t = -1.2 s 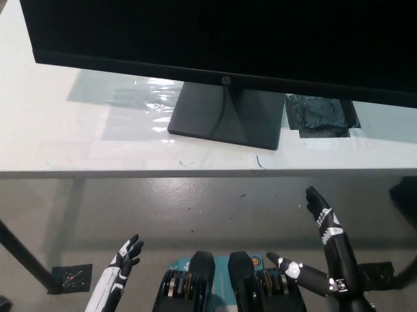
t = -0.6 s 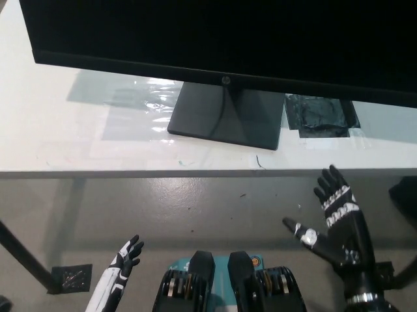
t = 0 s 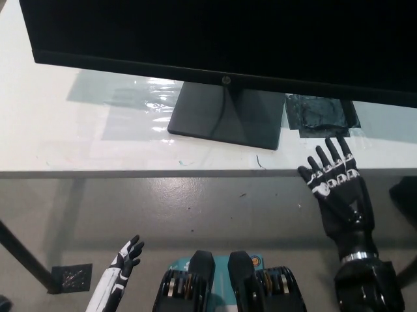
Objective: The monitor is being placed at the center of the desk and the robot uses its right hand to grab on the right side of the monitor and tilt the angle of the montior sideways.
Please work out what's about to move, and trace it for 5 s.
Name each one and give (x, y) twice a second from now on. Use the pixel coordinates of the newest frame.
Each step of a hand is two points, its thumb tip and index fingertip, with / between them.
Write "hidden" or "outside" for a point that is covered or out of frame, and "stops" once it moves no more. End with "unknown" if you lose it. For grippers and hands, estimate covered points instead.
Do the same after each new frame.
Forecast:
black HP monitor: (231, 55) (231, 55) (231, 55) (231, 55) (231, 55) (230, 55) (229, 55) (229, 54) (228, 52) (225, 50) (221, 48)
left robot hand: (130, 241)/(138, 235) (132, 242)/(139, 235) (133, 241)/(141, 235) (135, 244)/(142, 238) (136, 249)/(144, 243) (137, 249)/(145, 243) (137, 248)/(144, 242) (136, 245)/(144, 240) stops
right robot hand: (300, 168)/(339, 135) (324, 130)/(336, 125) (312, 115)/(313, 112) (316, 105)/(311, 101) (323, 97)/(319, 92) (319, 95)/(315, 92) (317, 91)/(313, 89) (319, 88)/(316, 87) (320, 80)/(318, 82) (318, 62)/(318, 70) (314, 39)/(317, 55)

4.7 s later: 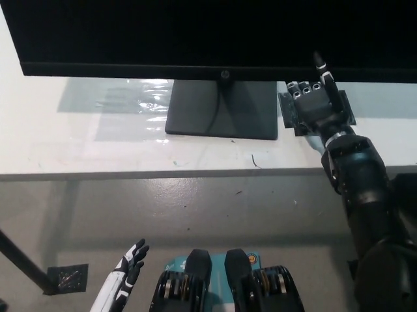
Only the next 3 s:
left robot hand: (136, 245)/(144, 239) (136, 243)/(143, 237) (136, 237)/(144, 231) (136, 236)/(144, 230) (137, 235)/(145, 229) (137, 237)/(145, 230) (137, 239)/(145, 233)
right robot hand: (316, 53)/(317, 64) (313, 31)/(317, 49) (316, 31)/(319, 49) (335, 103)/(343, 103) (344, 189)/(369, 155) (322, 248)/(373, 171) (284, 276)/(325, 206)

